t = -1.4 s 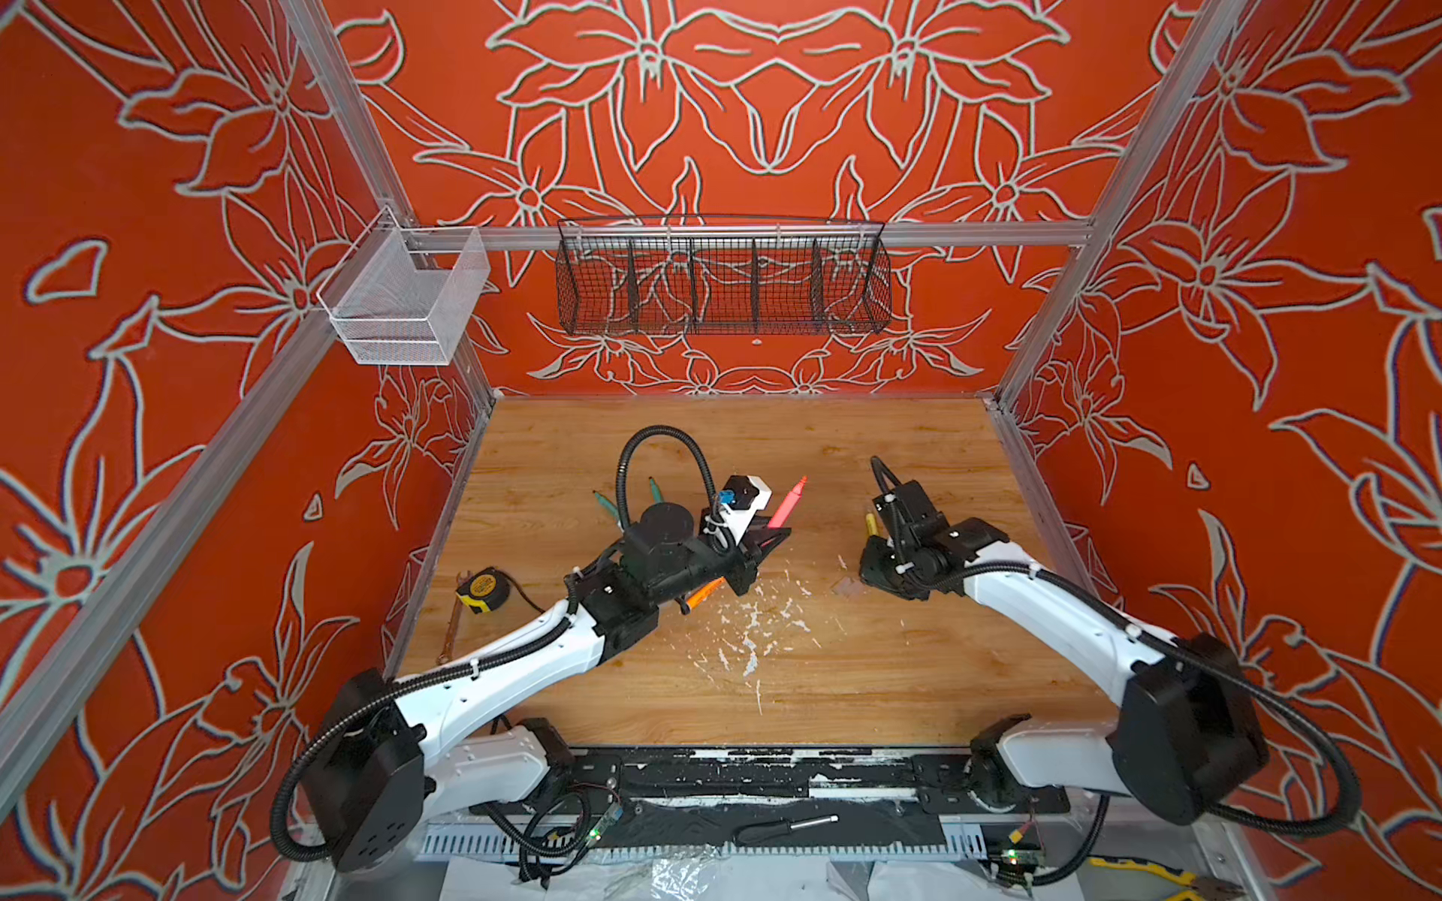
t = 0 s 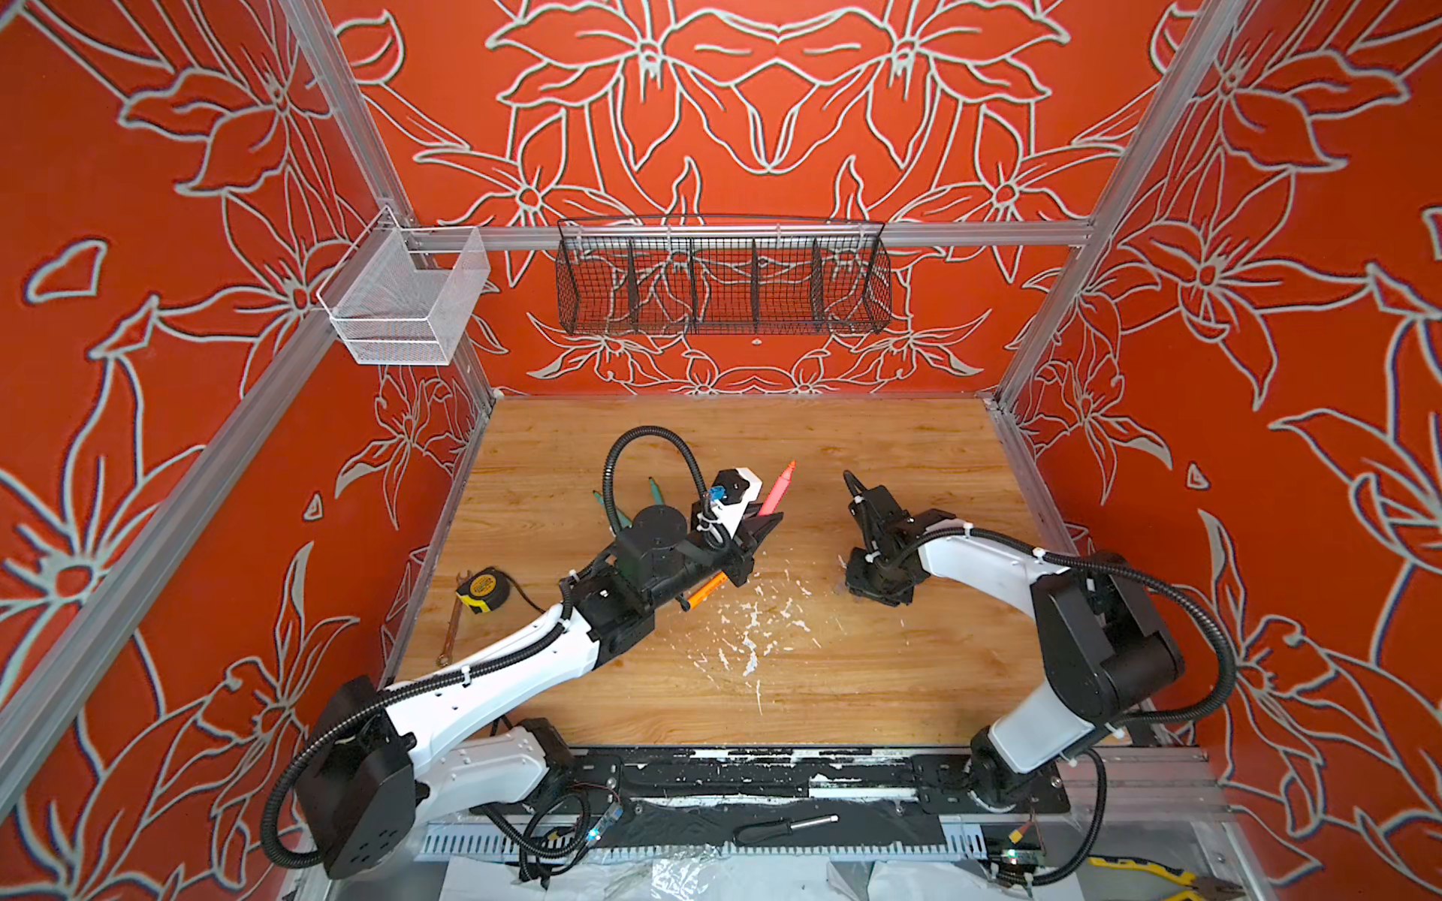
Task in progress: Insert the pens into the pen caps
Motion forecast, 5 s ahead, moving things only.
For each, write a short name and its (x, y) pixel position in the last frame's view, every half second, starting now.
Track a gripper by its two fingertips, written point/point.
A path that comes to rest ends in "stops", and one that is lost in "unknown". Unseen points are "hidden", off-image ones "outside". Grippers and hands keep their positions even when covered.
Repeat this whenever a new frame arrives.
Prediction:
clear pinkish pen cap: hidden hidden hidden hidden hidden hidden (810, 439) (805, 449) (800, 462) stops
right gripper: (849, 583)/(868, 595) (849, 584)/(868, 593) (849, 585)/(868, 591) (852, 586)/(866, 590) (842, 525)/(850, 532) (823, 447)/(828, 457) (806, 428)/(813, 439) (803, 437)/(810, 449) (797, 448)/(804, 460) stops

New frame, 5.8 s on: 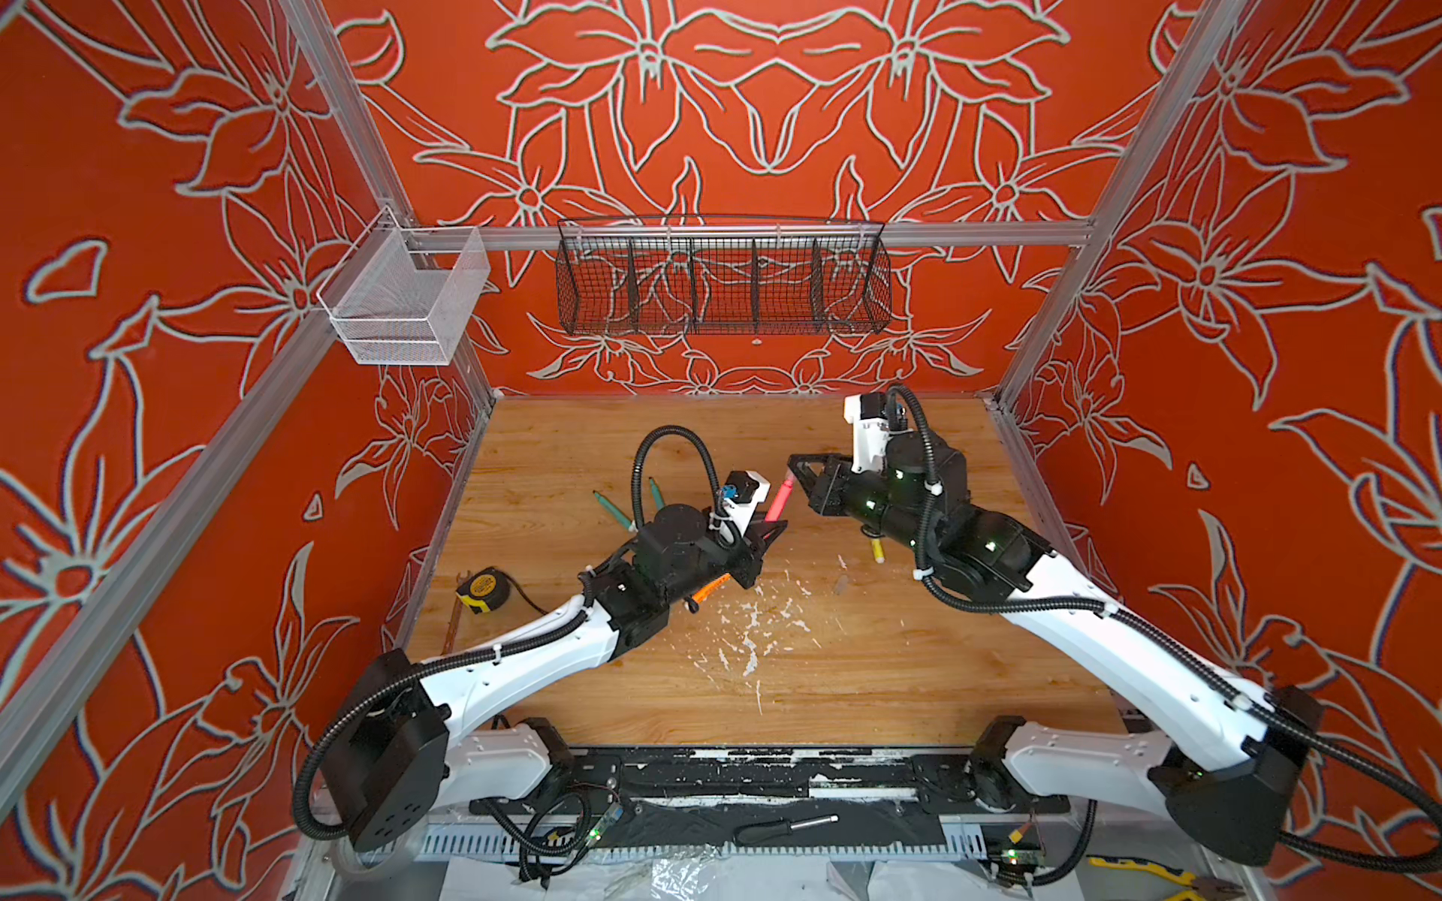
pink pen: (777, 500) (775, 483) (775, 482) (777, 484) (777, 490) (778, 495) (780, 491) (780, 491) (783, 491) (797, 484) (802, 482)
clear pinkish pen cap: (789, 475) (787, 451) (788, 448) (790, 452) (791, 459) (792, 463) (795, 458) (793, 460) (795, 460) (808, 455) (813, 453)
left gripper: (768, 518)/(786, 525) (766, 503)/(784, 508) (768, 500)/(786, 506) (768, 502)/(788, 509) (768, 508)/(787, 515) (769, 513)/(787, 520) (771, 511)/(791, 518) (772, 511)/(792, 517) (776, 507)/(797, 514) (787, 499)/(808, 508) (793, 496)/(816, 505)
right gripper: (789, 460)/(795, 473) (777, 476)/(786, 490) (809, 442)/(817, 461) (787, 427)/(796, 446) (780, 433)/(790, 451) (778, 437)/(791, 455) (788, 431)/(799, 450) (784, 442)/(796, 457) (786, 443)/(797, 457) (799, 437)/(810, 452) (804, 435)/(816, 450)

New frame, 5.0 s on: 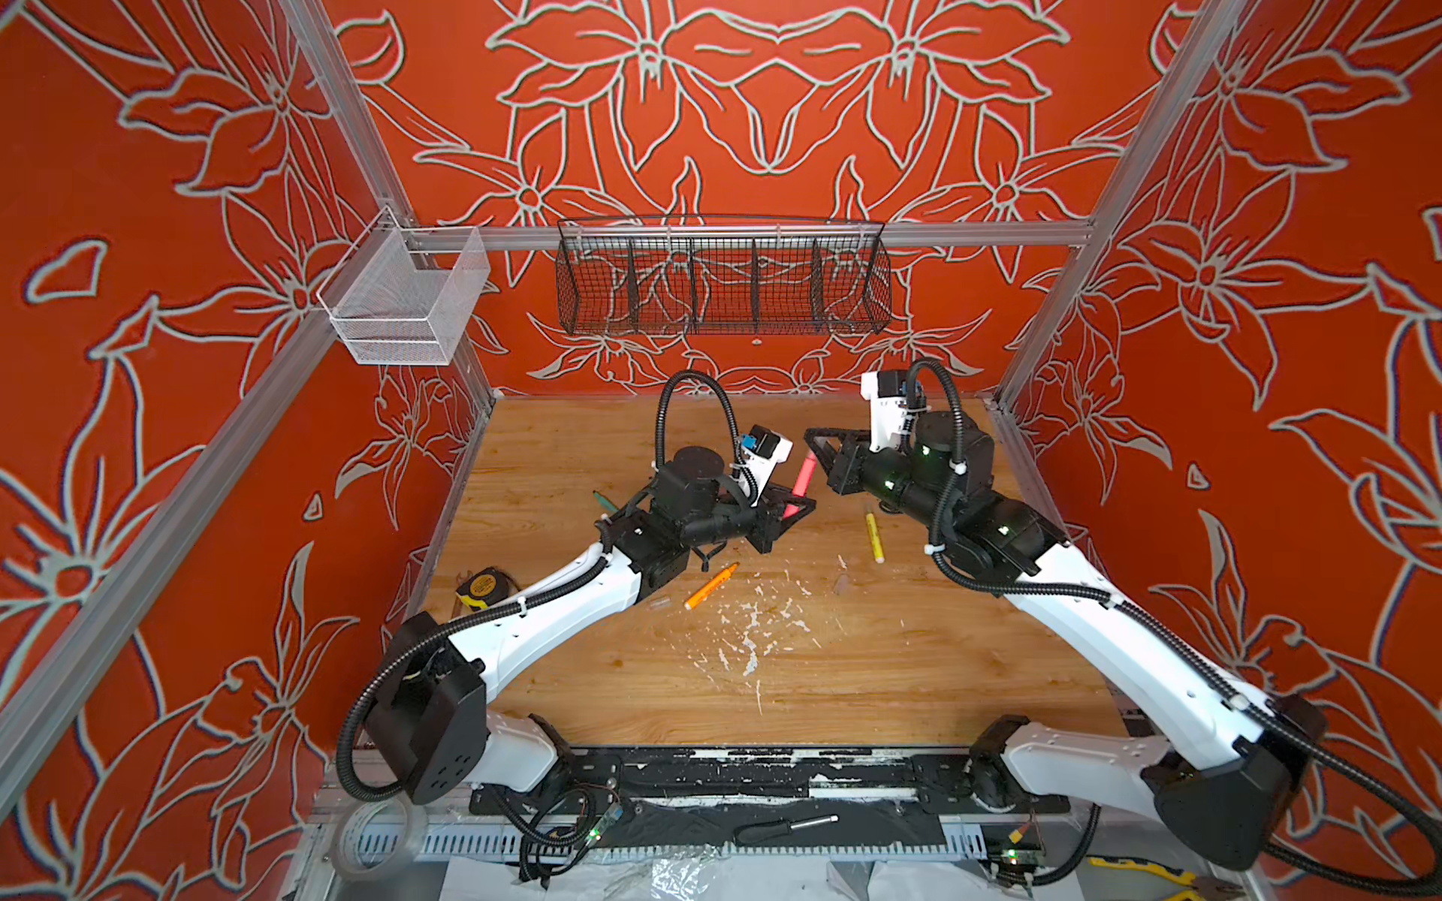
pink pen: (802, 482) (804, 480) (798, 509) (776, 477) (764, 460) stops
clear pinkish pen cap: (813, 453) (816, 450) (809, 478) (782, 438) (766, 417) (768, 422) (772, 423) stops
left gripper: (793, 496)/(816, 505) (798, 493)/(818, 502) (802, 487)/(818, 498) (785, 458)/(794, 468) (775, 443)/(780, 452) (773, 447)/(778, 457) (769, 450)/(776, 461) (767, 461)/(779, 472) (766, 475)/(783, 484) stops
right gripper: (804, 435)/(816, 450) (809, 435)/(818, 450) (800, 455)/(811, 471) (780, 456)/(790, 472) (768, 441)/(777, 458) (765, 420)/(774, 438) (756, 429)/(766, 447) (759, 426)/(769, 442) (765, 420)/(776, 434) (768, 413)/(780, 427) (771, 405)/(784, 421)

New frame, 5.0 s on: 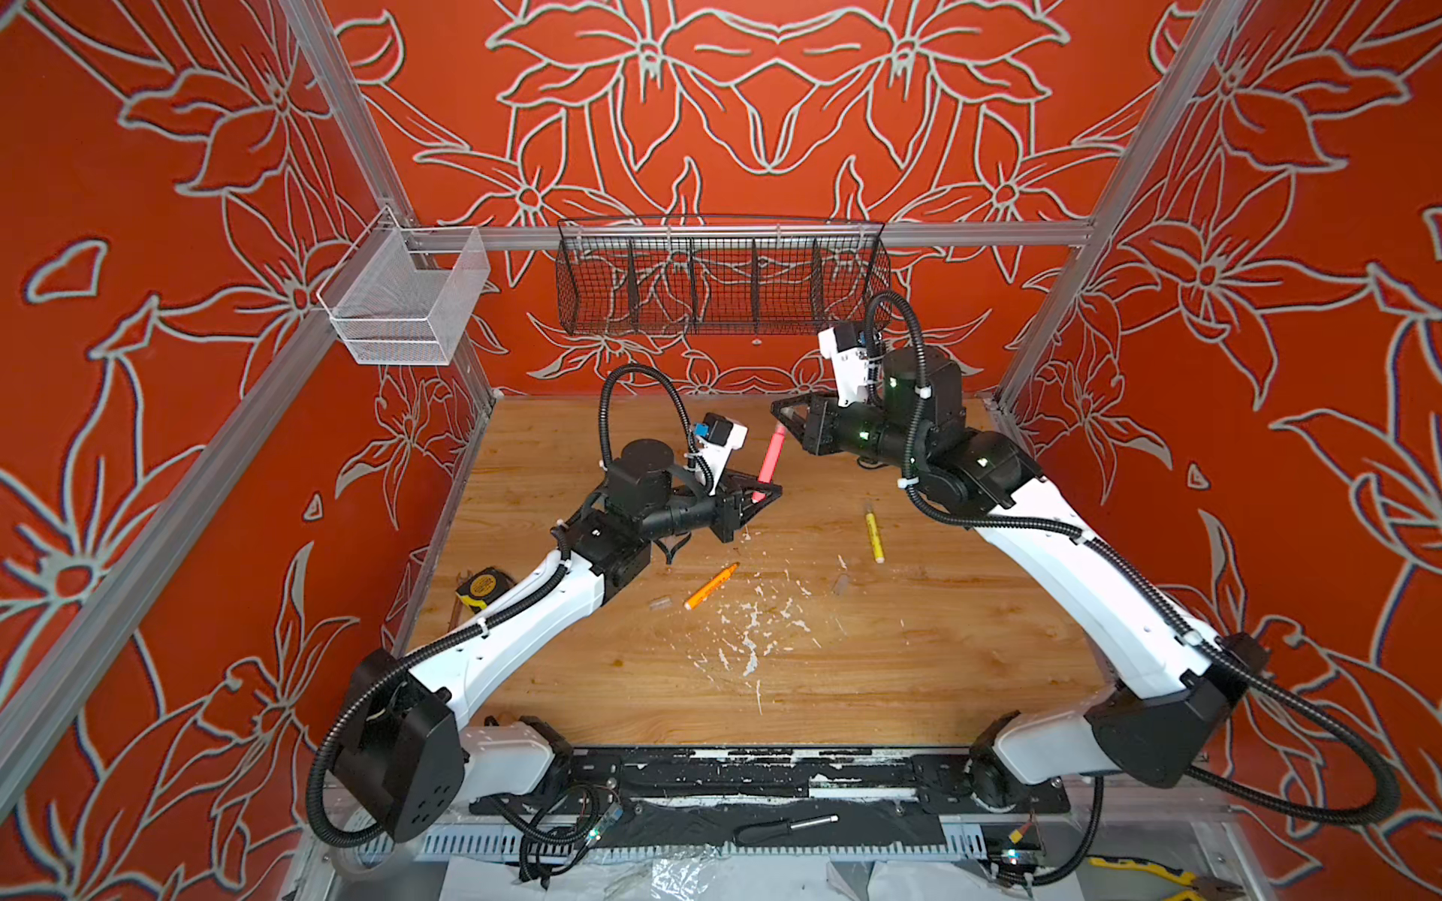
pink pen: (771, 462) (773, 462) (789, 466) (791, 473) (794, 458) (773, 448) (779, 433) (822, 467) (847, 529) stops
clear pinkish pen cap: (782, 421) (786, 421) (802, 432) (802, 439) (802, 419) (777, 407) (784, 389) hidden hidden hidden hidden
left gripper: (764, 480)/(782, 491) (766, 482)/(784, 491) (780, 484)/(798, 496) (782, 491)/(800, 502) (792, 476)/(807, 487) (774, 466)/(785, 477) (754, 461)/(776, 475) (723, 458)/(739, 484) (703, 462)/(703, 493) stops
right gripper: (771, 405)/(784, 421) (773, 408)/(786, 421) (793, 414)/(804, 430) (793, 423)/(804, 437) (791, 412)/(802, 426) (766, 435)/(776, 447) (769, 435)/(779, 446) (812, 464)/(826, 471) (840, 523)/(854, 523) (844, 532)/(857, 532) (842, 536)/(862, 536)

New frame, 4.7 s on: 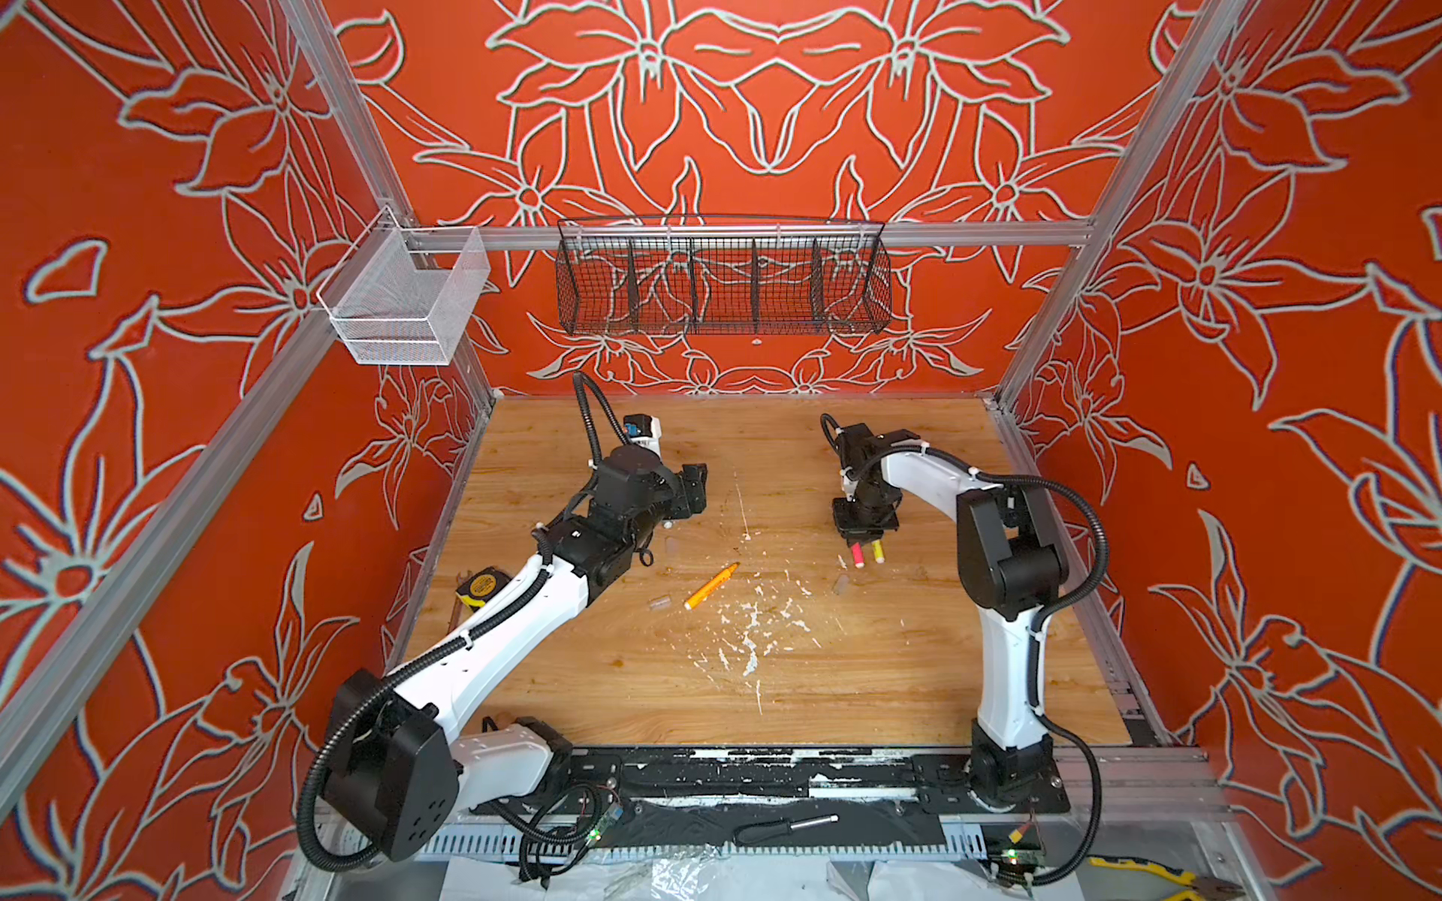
teal green pen: (660, 502) (660, 502) (660, 502) (660, 502) (660, 502) (660, 502) (658, 505) (675, 502) (715, 494) (754, 488) (765, 492)
left gripper: (703, 466)/(703, 498) (703, 466)/(703, 498) (671, 473)/(694, 480) (644, 509)/(680, 507) (644, 510)/(678, 508) (645, 511)/(675, 509) (651, 511)/(665, 511) (669, 509)/(683, 510) (709, 502)/(722, 505) (747, 495)/(758, 501) (760, 493)/(772, 500)
right gripper: (845, 536)/(858, 536) (840, 536)/(865, 536) (847, 491)/(870, 496) (849, 496)/(868, 505) (845, 498)/(863, 507) (841, 500)/(858, 509) (843, 496)/(858, 505) (830, 490)/(845, 501) (807, 482)/(822, 494) (777, 474)/(792, 485) (760, 467)/(773, 479)

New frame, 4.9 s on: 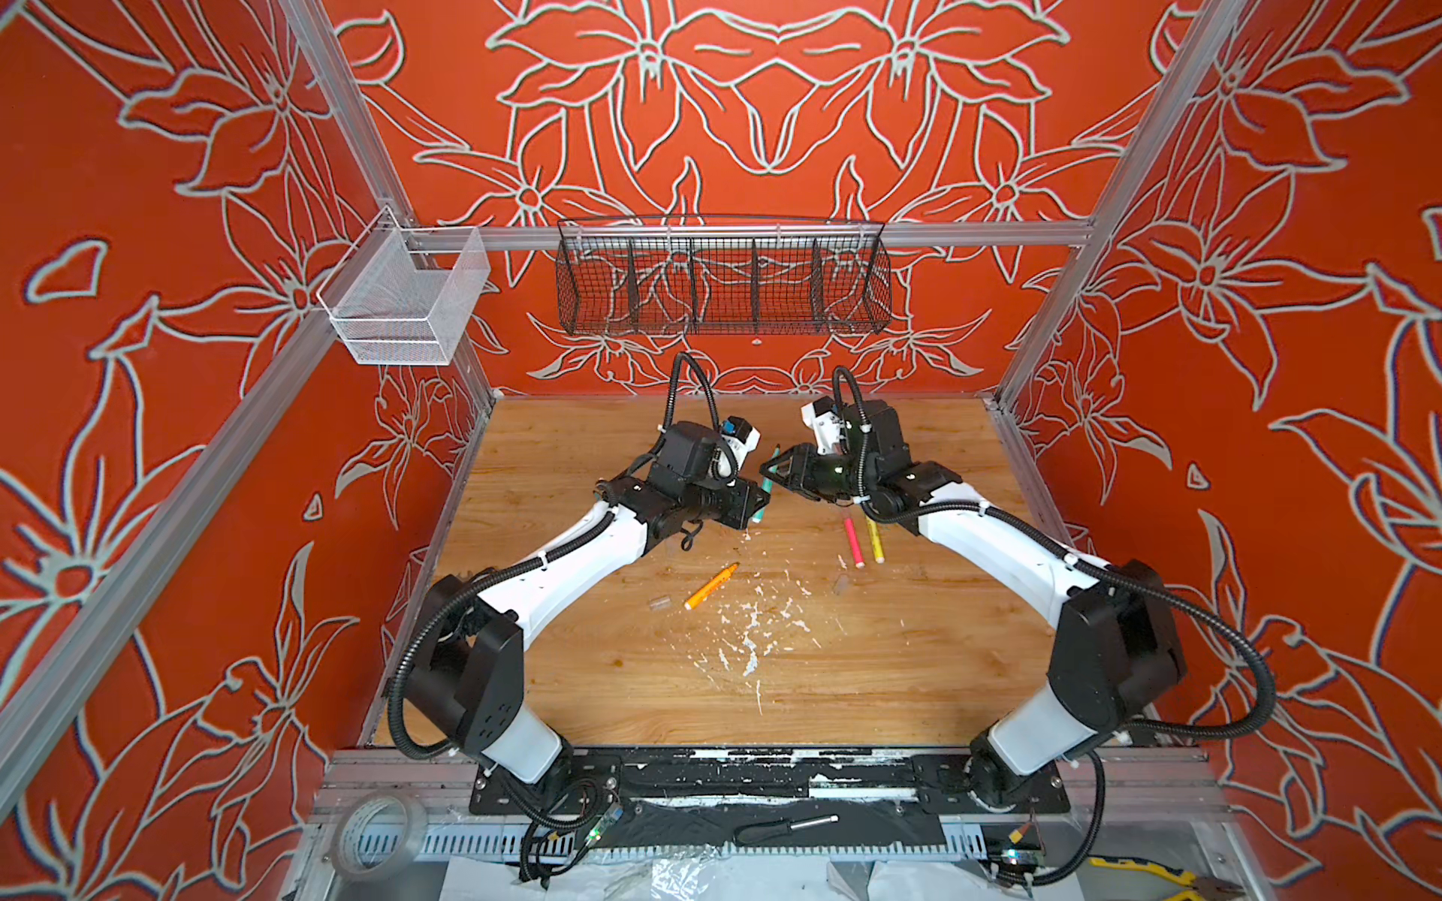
right gripper: (759, 469)/(773, 480) (761, 461)/(775, 474) (763, 461)/(777, 473) (805, 460)/(819, 473) (846, 510)/(858, 523) (851, 545)/(864, 559) (843, 563)/(859, 576) (831, 574)/(852, 586) (832, 578)/(851, 585) (835, 577)/(845, 580) (826, 543)/(835, 550)

